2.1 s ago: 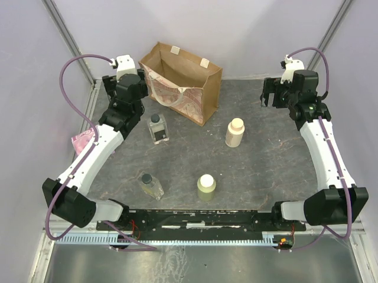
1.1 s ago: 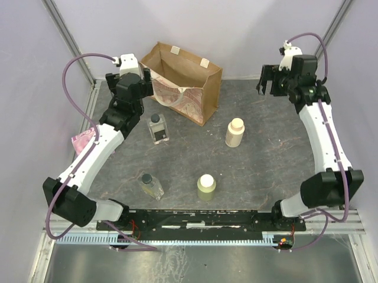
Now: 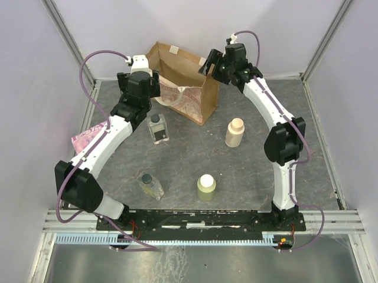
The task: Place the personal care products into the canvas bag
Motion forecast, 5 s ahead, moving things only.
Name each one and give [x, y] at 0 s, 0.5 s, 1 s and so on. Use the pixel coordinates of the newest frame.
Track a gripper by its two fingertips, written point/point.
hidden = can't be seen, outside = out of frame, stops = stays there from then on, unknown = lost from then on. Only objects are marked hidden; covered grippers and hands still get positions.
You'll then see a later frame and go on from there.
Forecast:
canvas bag: [182, 84] [190, 88] [197, 92] [201, 95] [201, 95] [198, 94] [187, 89] [185, 89] [185, 89] [193, 89] [205, 89]
cream bottle: [234, 133] [234, 133] [234, 133] [234, 133] [234, 133] [234, 133] [234, 133] [234, 133] [234, 133] [251, 117] [269, 93]
robot's left gripper: [129, 86]/[151, 84] [129, 84]/[151, 82] [136, 80]/[157, 80] [142, 72]/[162, 73] [160, 74]/[160, 74] [157, 74]/[157, 74] [143, 74]/[143, 74] [142, 75]/[142, 75] [143, 76]/[143, 76] [154, 76]/[154, 76] [170, 83]/[170, 83]
robot's right gripper: [201, 71]/[215, 76] [221, 82]/[221, 82] [236, 91]/[243, 92] [236, 87]/[257, 89] [240, 112]/[261, 112] [236, 123]/[256, 122] [232, 126]/[252, 127] [227, 133]/[245, 133] [228, 136]/[244, 135] [235, 133]/[251, 132] [266, 93]/[285, 93]

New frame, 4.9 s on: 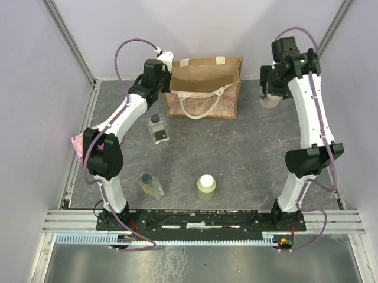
canvas bag: [204, 88] [213, 97] [218, 107] [219, 107] [220, 109] [220, 112] [220, 113] [220, 113] [221, 112] stops
cream bottle: [272, 96] [254, 70] [230, 72] [229, 102] [233, 112] [237, 116] hidden hidden [240, 120] hidden hidden
robot's left gripper: [168, 82]/[168, 82] [181, 95]/[181, 95] [185, 103]/[185, 103] [185, 104]/[185, 104] [185, 104]/[185, 104] [185, 103]/[185, 103] [185, 103]/[185, 103] [185, 103]/[185, 103] [185, 102]/[185, 102] [185, 100]/[185, 100] [187, 98]/[187, 98]
robot's right gripper: [263, 97]/[282, 97] [251, 73]/[269, 72] [227, 76]/[243, 74] [224, 103]/[239, 101] [225, 114]/[240, 111] [233, 118]/[248, 114] [234, 126]/[248, 122] [233, 126]/[248, 121] [234, 106]/[254, 101] [224, 127]/[244, 118] [211, 164]/[228, 151]

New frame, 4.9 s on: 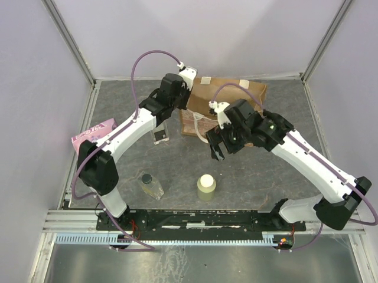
green bottle with white cap: [206, 187] [206, 187] [206, 187] [206, 187] [213, 187] [216, 163] [222, 121] [222, 113] [224, 115] hidden hidden
robot's right gripper: [213, 155]/[230, 143] [208, 180]/[224, 166] [200, 191]/[214, 175] [200, 195]/[212, 180] [202, 193]/[213, 180] [211, 167]/[225, 155] [217, 118]/[234, 109] [213, 111]/[228, 104] [217, 115]/[230, 109] [218, 123]/[231, 117] [218, 124]/[232, 117]

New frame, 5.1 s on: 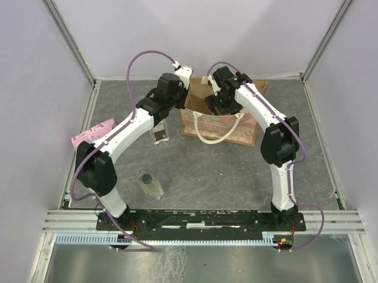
clear square bottle with black label: [158, 129] [158, 129] [158, 129] [158, 129] [158, 129] [158, 129] [158, 129] [158, 130] [150, 115] [155, 89] [157, 95]
robot's left gripper: [184, 97]/[184, 97] [184, 97]/[184, 97] [171, 92]/[187, 98] [145, 93]/[165, 96] [145, 112]/[162, 122] [148, 115]/[163, 128] [153, 121]/[166, 132] [152, 122]/[164, 132] [140, 103]/[148, 105] [143, 76]/[153, 78] [146, 77]/[156, 80]
robot's right gripper: [217, 121]/[233, 114] [227, 97]/[247, 92] [254, 107]/[275, 104] [263, 112]/[263, 112] [266, 112]/[266, 112] stops

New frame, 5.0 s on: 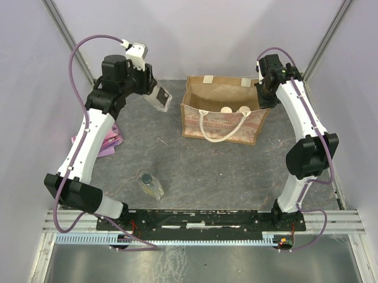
clear square bottle with black label: [157, 96] [150, 125] [152, 129] [153, 128] [155, 128] [157, 127] [156, 111] [165, 69] [200, 93] [208, 107] [204, 113]
robot's left gripper: [146, 79]/[156, 81] [143, 109]/[152, 111] [144, 114]/[153, 117] [146, 112]/[157, 115] [147, 112]/[163, 116] [153, 119]/[162, 122] [149, 95]/[160, 98] [155, 57]/[166, 60] [193, 78]/[202, 81] [208, 94]/[217, 100] [197, 101]/[207, 106]
robot's right gripper: [266, 110]/[266, 110] [266, 110]/[266, 110] [265, 111]/[265, 111] [266, 116]/[266, 116] [266, 118]/[266, 118] [267, 120]/[267, 120] stops

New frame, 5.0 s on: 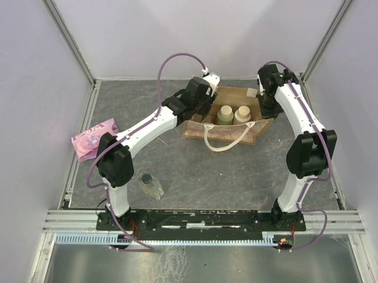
clear square bottle with black label: [204, 113] hidden hidden hidden [193, 113] stops
clear yellowish bottle with dark cap: [151, 186] [151, 186] [151, 186] [151, 186] [151, 186] [151, 186] [151, 186] [151, 186] [153, 185] [151, 150] [162, 100]
robot's left gripper: [198, 101]/[208, 107] [195, 102]/[204, 107] [188, 104]/[204, 110] [179, 89]/[199, 94] [155, 95]/[178, 96] [132, 149]/[154, 139] [132, 175]/[151, 160] [139, 191]/[156, 176] [147, 188]/[156, 179] [147, 157]/[158, 151] [161, 96]/[173, 95]

